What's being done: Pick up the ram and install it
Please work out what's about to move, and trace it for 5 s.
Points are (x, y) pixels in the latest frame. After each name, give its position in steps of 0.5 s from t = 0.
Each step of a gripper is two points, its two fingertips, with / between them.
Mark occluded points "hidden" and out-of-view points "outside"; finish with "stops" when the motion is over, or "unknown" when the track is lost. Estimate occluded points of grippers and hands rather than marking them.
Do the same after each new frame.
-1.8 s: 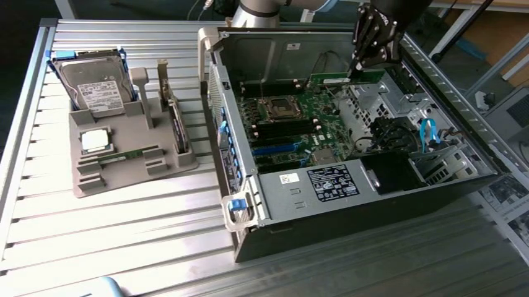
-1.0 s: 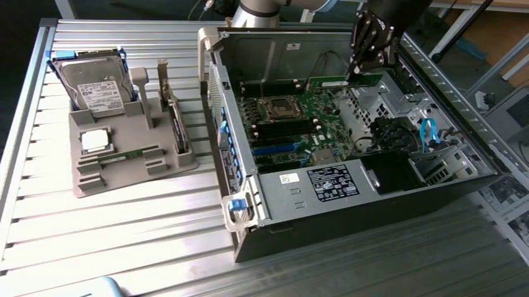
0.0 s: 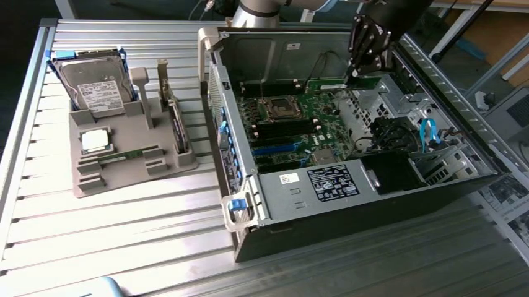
green RAM stick: (343, 84) (342, 86) (342, 87) (341, 88) (340, 90) (340, 91) (339, 92) (338, 92) stops
gripper: (349, 80)/(349, 81) (348, 81)/(348, 82) (347, 83)/(347, 84) (346, 84)/(347, 85) (346, 85)/(346, 86) (345, 86)/(346, 87) (345, 87)/(345, 88) (344, 88)/(345, 89) stops

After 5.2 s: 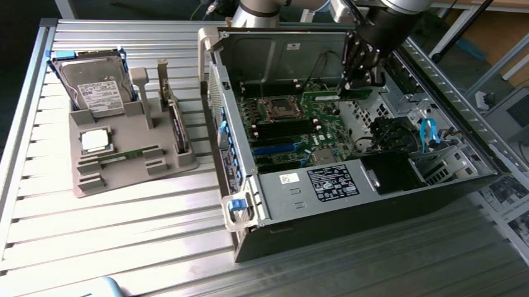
green RAM stick: (336, 96) (336, 97) (336, 98) (335, 99) (335, 100) (334, 101) (333, 102) (333, 103) stops
gripper: (342, 92)/(343, 93) (342, 93)/(342, 94) (341, 94)/(341, 95) (341, 95)/(341, 96) (340, 96)/(340, 97) (339, 97)/(340, 98) (339, 98)/(339, 99) (339, 99)/(339, 100) stops

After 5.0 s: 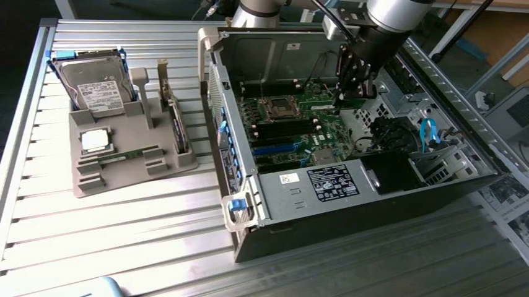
green RAM stick: (331, 106) (330, 106) (330, 107) (329, 109) (327, 110) (326, 112) (325, 113) (325, 114) stops
gripper: (337, 102)/(337, 103) (337, 103)/(337, 104) (336, 104)/(336, 105) (335, 106)/(335, 107) (333, 108)/(333, 108) (332, 109)/(332, 110) (331, 110)/(331, 111) stops

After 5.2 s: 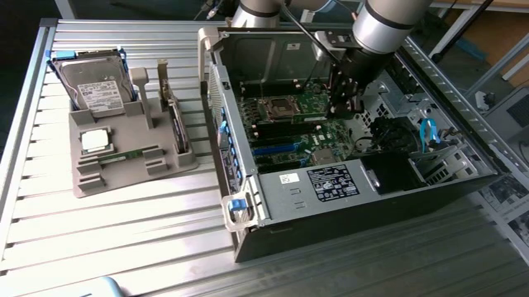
green RAM stick: (323, 117) (323, 118) (322, 119) (322, 120) (321, 120) (320, 121) (320, 122) (320, 123) (319, 124) stops
gripper: (329, 114)/(330, 115) (329, 115)/(329, 116) (329, 116)/(329, 116) (328, 117)/(328, 117) (328, 118)/(328, 118) (327, 118)/(327, 119) (327, 119)/(327, 120) (326, 120)/(326, 121) (326, 121)/(326, 122) stops

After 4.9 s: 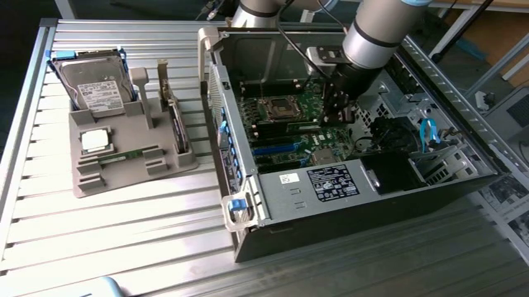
green RAM stick: (317, 126) (315, 126) (313, 127) (311, 127) (309, 127) (307, 126) (304, 125) (302, 124) (300, 123) stops
gripper: (323, 123)/(323, 124) (320, 124)/(320, 124) (317, 124)/(318, 125) (316, 124)/(316, 125) (314, 123)/(315, 123) (313, 120)/(313, 120) (309, 120)/(309, 121) (306, 120)/(306, 121) stops

